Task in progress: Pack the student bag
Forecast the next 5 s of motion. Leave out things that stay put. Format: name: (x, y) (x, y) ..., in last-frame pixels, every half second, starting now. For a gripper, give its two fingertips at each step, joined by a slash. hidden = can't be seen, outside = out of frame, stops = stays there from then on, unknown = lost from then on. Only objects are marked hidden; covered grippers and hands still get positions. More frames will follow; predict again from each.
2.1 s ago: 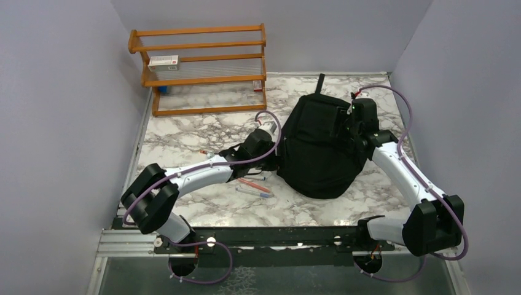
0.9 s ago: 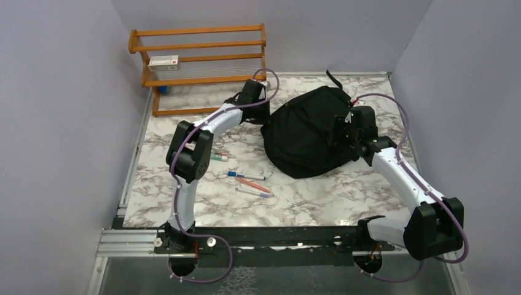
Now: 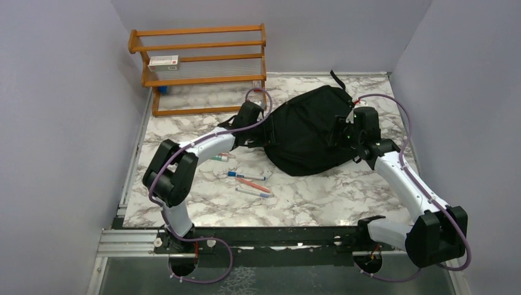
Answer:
robot's left gripper: (265, 144)/(279, 141) (270, 140)/(270, 140) (254, 124)/(254, 124) (254, 126)/(254, 126) (254, 126)/(254, 126) (254, 127)/(254, 127) (254, 127)/(254, 127) (252, 127)/(255, 127) (232, 131)/(244, 129) (212, 149)/(227, 139) (213, 156)/(224, 145)
robot's right gripper: (328, 136)/(341, 138) (329, 135)/(343, 137) (325, 133)/(340, 134) (317, 118)/(334, 117) (300, 121)/(319, 115) (304, 122)/(319, 116) (319, 117)/(320, 117) (321, 110)/(322, 110) (321, 114)/(322, 114) (321, 119)/(322, 119) (321, 121)/(322, 121)

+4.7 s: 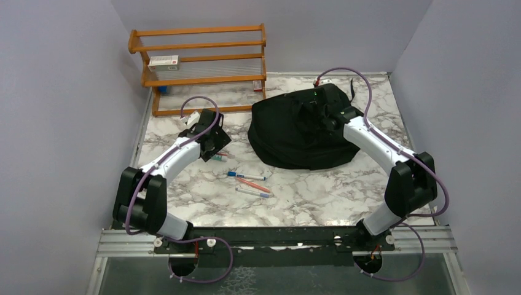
green and white glue stick: (218, 157) (218, 158) (217, 159) hidden (231, 121) (270, 119) (302, 118) (303, 121) (311, 120) hidden (305, 125)
robot's left gripper: (212, 154)/(226, 142) (212, 159)/(223, 148) (212, 162)/(218, 157) (210, 155)/(212, 153) (233, 123)/(235, 122) (286, 104)/(288, 103) (302, 118)/(304, 117) (304, 121)/(305, 120) (313, 115)/(315, 114) (314, 119)/(320, 116) (296, 121)/(305, 118)

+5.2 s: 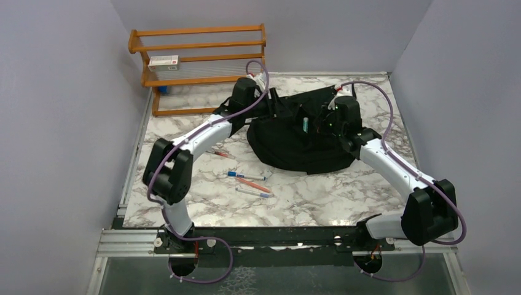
red pen: (218, 153) (218, 153) (218, 153) (218, 153) (218, 153) (221, 152) (227, 144) (257, 125) (288, 125) (303, 138) (313, 136)
robot's left gripper: (283, 116)/(291, 113) (221, 127)/(232, 121) (211, 147)/(221, 137) (220, 154)/(228, 144) (221, 157)/(227, 149) (224, 153)/(225, 152) (227, 148)/(228, 147) (248, 126)/(249, 125) (291, 133)/(292, 133) (303, 150)/(304, 150) (313, 138)/(314, 137)
robot's right gripper: (314, 121)/(315, 121) (314, 124)/(315, 124) (316, 125)/(316, 125) (318, 128)/(319, 128) (320, 129)/(320, 130) (321, 130)/(321, 130) stops

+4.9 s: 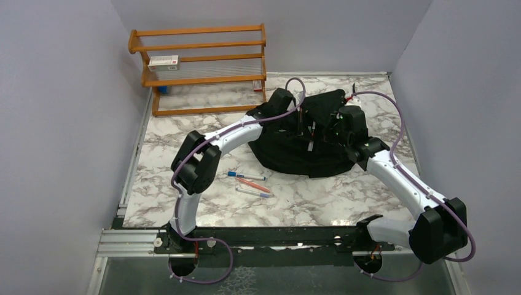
robot's left gripper: (312, 139)/(313, 139) (315, 128)/(316, 128) (318, 125)/(319, 125) (315, 127)/(318, 127) (303, 129)/(306, 129) (262, 141)/(266, 141) (246, 160)/(254, 157) (236, 170)/(244, 166) (227, 172)/(236, 167) (228, 177)/(236, 173) (230, 172)/(238, 167)

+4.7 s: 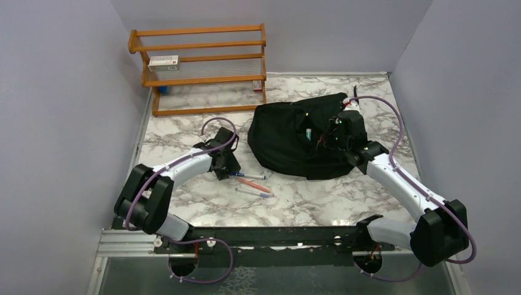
white marker with blue cap: (246, 175) (246, 172) (246, 169) (247, 165) (246, 161) (245, 156) (247, 153) (247, 153) (241, 155) (260, 133) (293, 142)
robot's left gripper: (229, 176)/(238, 171) (231, 168)/(239, 164) (237, 159)/(243, 156) (239, 153)/(242, 152) (235, 140)/(238, 138) (233, 140)/(242, 137) (243, 148)/(253, 145) (244, 150)/(249, 149) (241, 150)/(243, 150) (256, 125)/(257, 125) (297, 143)/(298, 143)

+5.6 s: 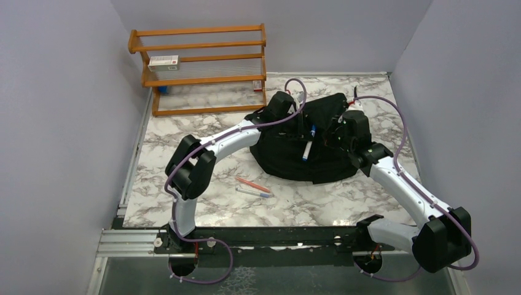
robot's left gripper: (311, 139)/(313, 139) (314, 134)/(315, 134) (315, 126)/(317, 126) (317, 123)/(319, 122) (314, 125)/(318, 124) (306, 125)/(311, 124) (271, 147)/(277, 145) (240, 174)/(247, 171) (235, 177)/(242, 175) stops

